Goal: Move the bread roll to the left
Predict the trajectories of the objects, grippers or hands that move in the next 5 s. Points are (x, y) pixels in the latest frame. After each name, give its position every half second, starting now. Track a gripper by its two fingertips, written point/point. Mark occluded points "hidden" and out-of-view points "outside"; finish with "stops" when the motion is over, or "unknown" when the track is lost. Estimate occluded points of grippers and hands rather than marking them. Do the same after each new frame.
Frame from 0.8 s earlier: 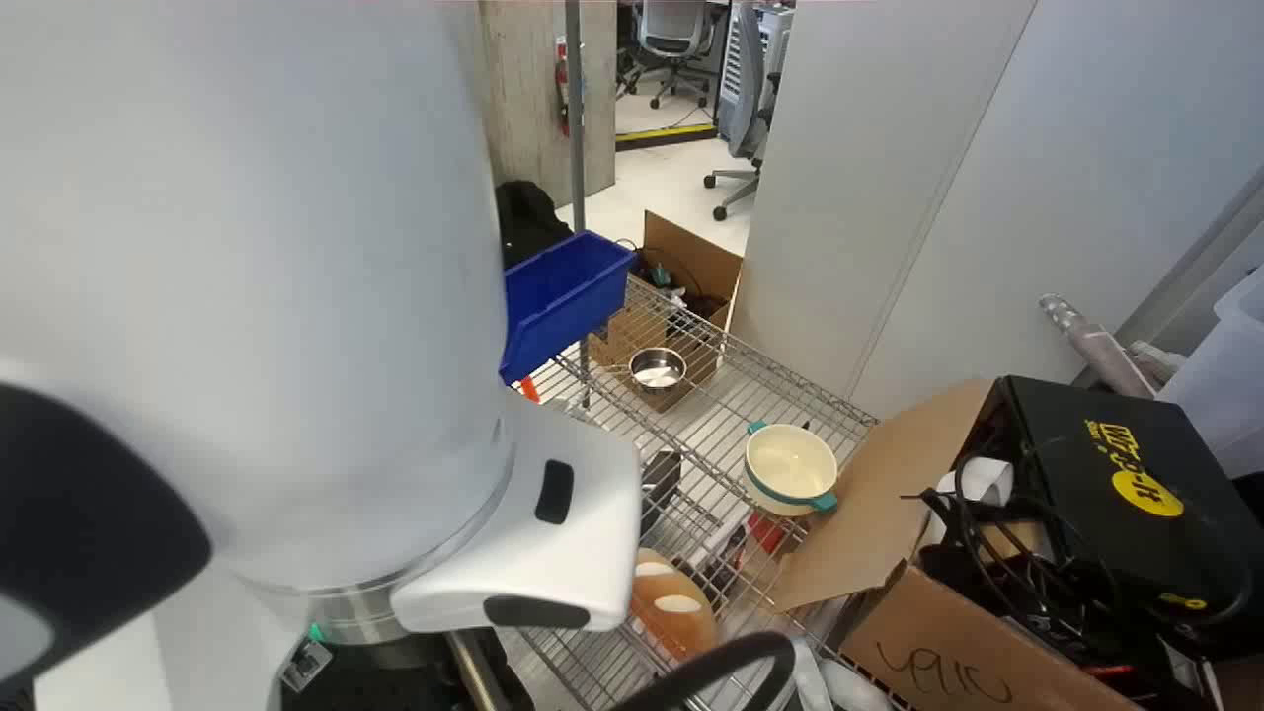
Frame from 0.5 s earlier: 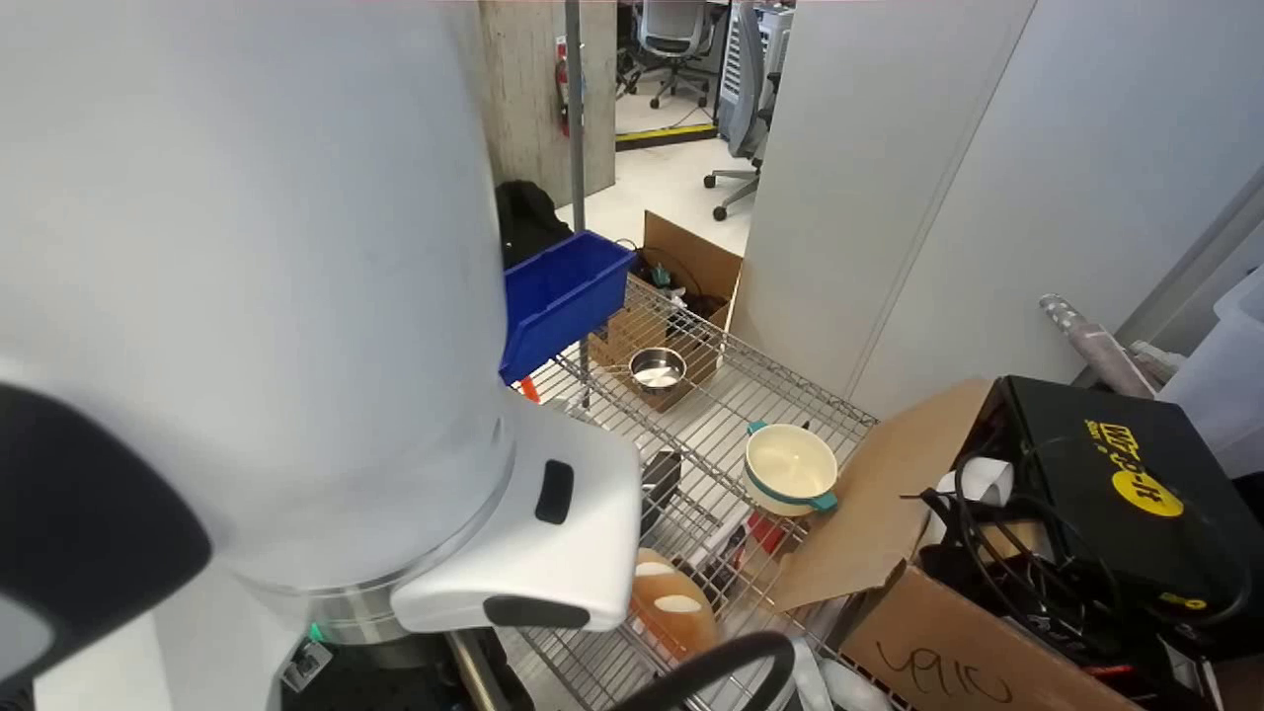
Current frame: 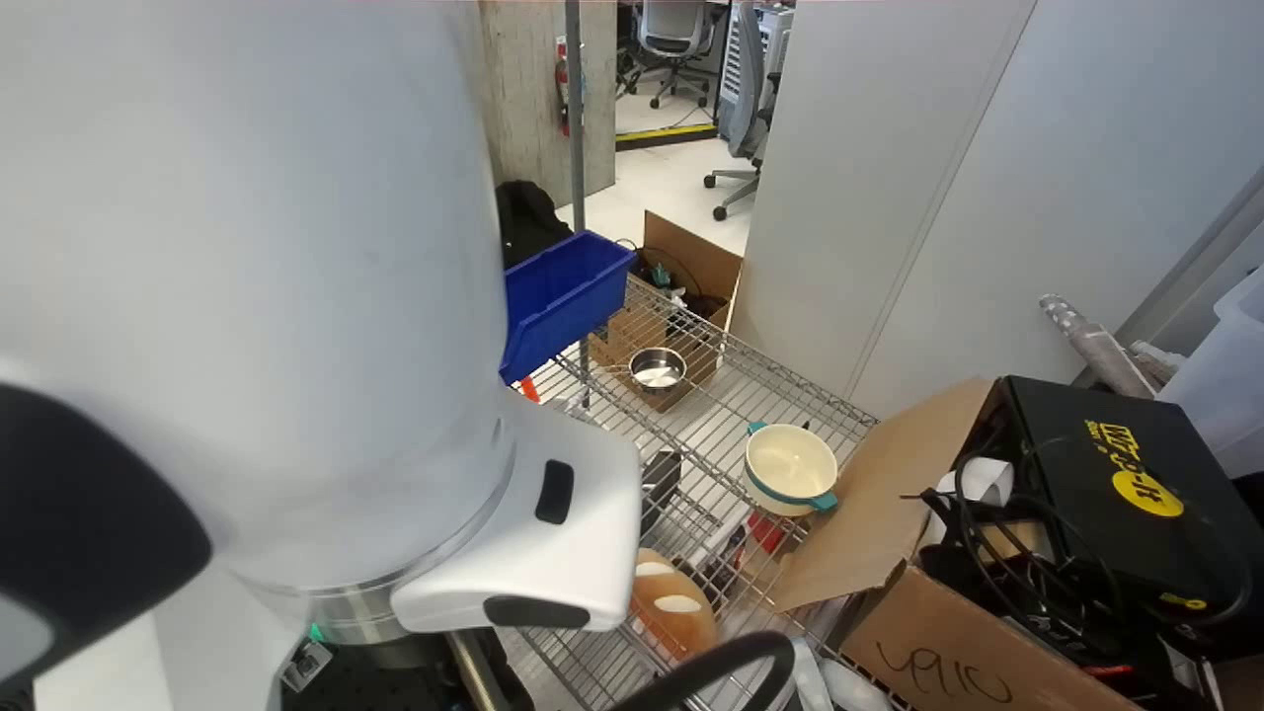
bread roll: (670, 604) (670, 604) (670, 604) (670, 604) (670, 604) (670, 604) (668, 607) (663, 592) (647, 504) (633, 451) (624, 444)
gripper: outside/(422, 592) outside/(422, 592) (519, 676)/(457, 559) (626, 634)/(592, 534) (693, 633)/(671, 550) (703, 612)/(688, 540) (662, 633)/(658, 563) (661, 612)/(661, 574) (639, 494)/(639, 489) (636, 446)/(635, 443) (637, 454)/(636, 444)

